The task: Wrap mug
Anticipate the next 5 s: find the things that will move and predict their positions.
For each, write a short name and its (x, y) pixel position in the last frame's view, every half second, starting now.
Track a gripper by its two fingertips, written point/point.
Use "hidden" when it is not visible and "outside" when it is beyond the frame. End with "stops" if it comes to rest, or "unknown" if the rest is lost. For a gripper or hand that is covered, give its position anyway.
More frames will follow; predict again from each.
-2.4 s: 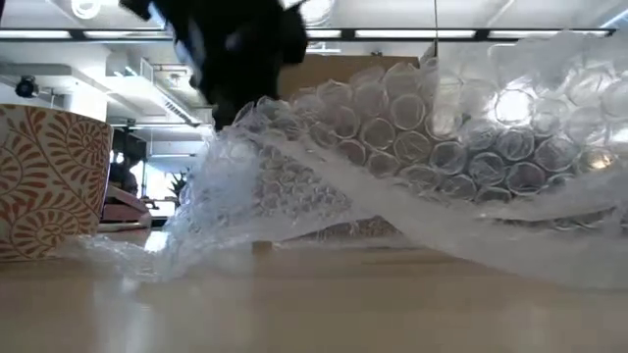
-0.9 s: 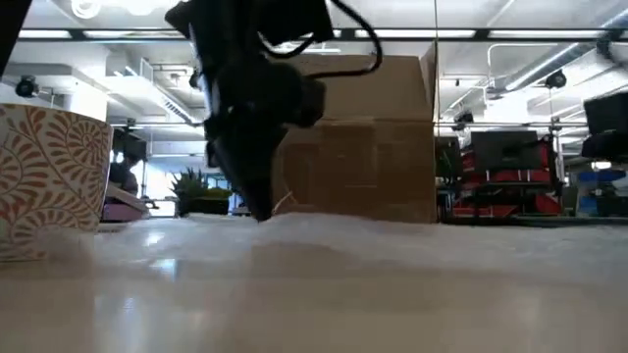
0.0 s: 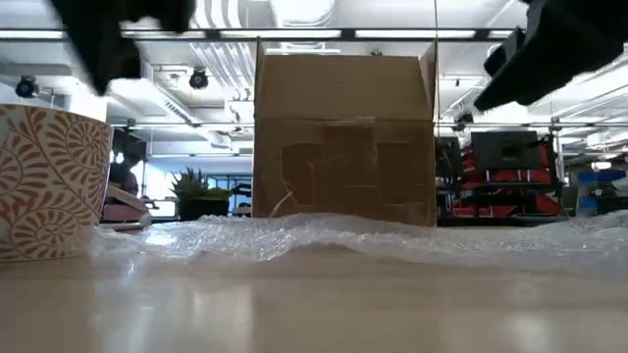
white mug with red leaf pattern: (45, 181) (46, 179) (67, 179) (257, 57) (350, 117) (444, 177) (417, 178) (437, 181) (442, 181) (439, 180) (386, 178)
clear bubble wrap sheet: (368, 239) (368, 239) (368, 239) (368, 239) (368, 239) (368, 239) (368, 239) (368, 239) (368, 239) (362, 240) (312, 240)
left gripper: (100, 96)/(108, 84) (61, 122)/(90, 129) (70, 180)/(82, 173) (274, 42)/(279, 33) (371, 108)/(368, 100) (469, 174)/(458, 167) (441, 180)/(435, 171) (480, 164)/(454, 159) (365, 160)/(366, 152) (260, 227)/(275, 218) (180, 206)/(190, 202)
right gripper: (481, 112)/(474, 104) (495, 229)/(484, 216) (490, 220)/(479, 211) (483, 138)/(475, 131) (540, 164)/(531, 157) (598, 190)/(587, 183) (592, 189)/(581, 180) (592, 189)/(580, 180) (584, 184)/(571, 176) (581, 180)/(570, 173) outside

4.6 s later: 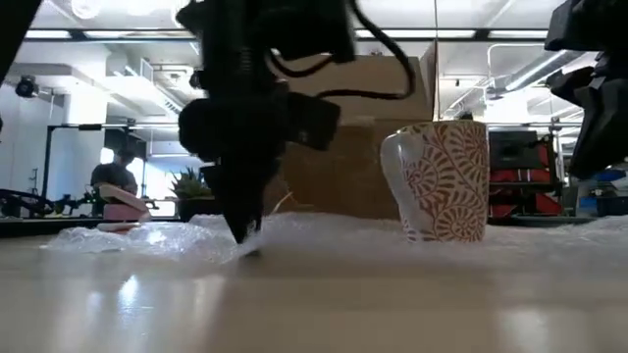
white mug with red leaf pattern: (438, 180) (373, 177) (365, 177) (358, 177) stops
clear bubble wrap sheet: (361, 240) (299, 240) (305, 241) (310, 244) (314, 254) (335, 220) (316, 207) (309, 208) (309, 208) (309, 208) (294, 204)
left gripper: (239, 244)/(256, 235) (165, 197)/(174, 194) (158, 192)/(167, 189) (160, 179)/(170, 177) (204, 144)/(212, 139) (256, 121)/(263, 103) (300, 74)/(306, 53) (328, 69)/(333, 51) (349, 66)/(355, 51) (358, 42)/(366, 26) (355, 118)/(361, 108)
right gripper: (581, 179)/(570, 173) outside outside outside outside (535, 103)/(528, 93) (443, 87)/(434, 64) (402, 89)/(401, 67) (385, 95)/(393, 76) (379, 91)/(389, 71) (381, 55)/(377, 35)

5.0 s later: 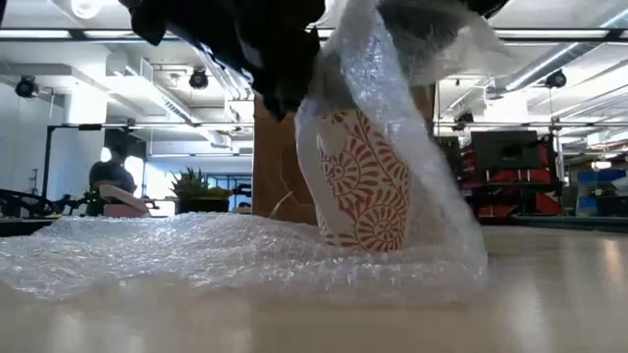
clear bubble wrap sheet: (294, 204) (299, 212) (299, 214) (299, 217) (299, 218) (299, 218) (299, 218) (297, 218) (296, 218) (296, 218) (303, 192)
left gripper: (355, 118)/(361, 108) (347, 118)/(353, 108) (203, 138)/(210, 131) (60, 159)/(66, 154) (3, 207)/(14, 204) (23, 222)/(37, 220) (44, 194)/(58, 193) (23, 223)/(41, 222) (6, 235)/(21, 232) (0, 247)/(20, 241) (79, 193)/(99, 185)
right gripper: (381, 55)/(377, 35) (378, 35)/(373, 22) (368, 59)/(365, 41) (359, 83)/(357, 61) (355, 92)/(353, 69) stops

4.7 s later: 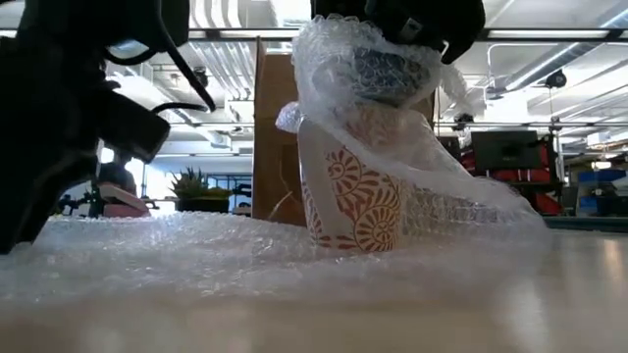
clear bubble wrap sheet: (296, 218) (307, 174) (324, 141) (357, 148) (356, 151) (358, 146) (348, 141) (349, 142) (346, 148) (343, 153) (348, 156)
left gripper: (0, 255)/(25, 247) (132, 153)/(148, 144) (257, 77)/(263, 67) (329, 108)/(335, 99) (331, 135)/(338, 129) (329, 135)/(336, 129) (324, 134)/(331, 128) (321, 132)/(328, 126) (316, 132)/(324, 126) (312, 133)/(320, 127) (312, 135)/(320, 129)
right gripper: (353, 88)/(352, 66) (351, 90)/(350, 67) (348, 92)/(349, 69) (347, 90)/(349, 69) (350, 74)/(351, 59) (365, 51)/(362, 32) (345, 83)/(346, 65) (350, 56)/(354, 40) (351, 79)/(350, 63) (351, 101)/(347, 87) (360, 106)/(354, 92)

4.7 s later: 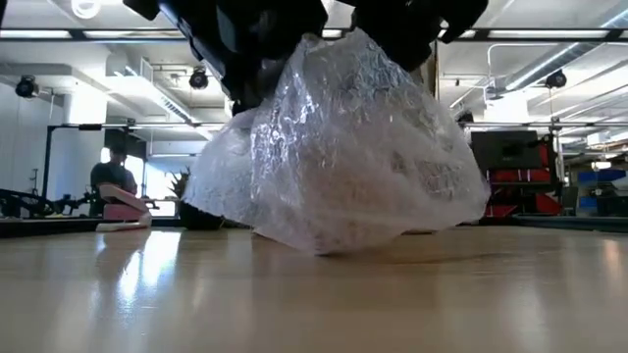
clear bubble wrap sheet: (341, 155) (352, 157) (364, 159) (372, 159) (376, 159) (366, 160) (362, 156) (359, 152) (360, 152) (373, 156) (386, 161)
left gripper: (310, 133)/(318, 127) (313, 136)/(321, 130) (315, 138)/(324, 132) (318, 140)/(327, 134) (317, 125)/(326, 118) (293, 62)/(302, 51) (269, 60)/(277, 45) (244, 58)/(251, 38) (237, 110)/(246, 98) (278, 125)/(287, 116) (319, 141)/(329, 135)
right gripper: (351, 110)/(345, 96) (365, 104)/(359, 90) (379, 98)/(372, 83) (380, 107)/(372, 93) (373, 125)/(365, 114) (373, 137)/(363, 129) (373, 137)/(363, 129) (373, 137)/(363, 129) (372, 130)/(363, 122) (370, 94)/(362, 84) (368, 58)/(361, 46)

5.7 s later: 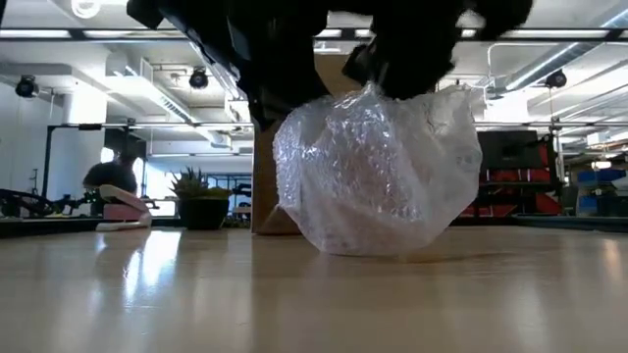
white mug with red leaf pattern: (355, 177) (355, 177) (355, 177) (355, 177) (339, 171) (324, 165) (337, 170) (339, 175) (351, 177) (360, 177) (362, 177)
clear bubble wrap sheet: (374, 167) (374, 165) (374, 165) (374, 165) (320, 165) (267, 165) (276, 162) (275, 167) (307, 163) (325, 164) (326, 166)
left gripper: (318, 143)/(328, 137) (316, 143)/(326, 137) (318, 143)/(328, 137) (317, 142)/(327, 136) (303, 133)/(313, 128) (289, 124)/(299, 120) (299, 120)/(309, 114) (304, 63)/(313, 52) (309, 106)/(319, 99) (318, 116)/(328, 109) (289, 92)/(298, 85)
right gripper: (377, 131)/(369, 122) (391, 87)/(385, 81) (379, 129)/(371, 122) (379, 80)/(372, 75) (379, 102)/(370, 95) (379, 124)/(369, 116) (360, 122)/(351, 112) (365, 127)/(355, 120) (373, 141)/(363, 133) (375, 113)/(367, 104) (373, 134)/(364, 126)

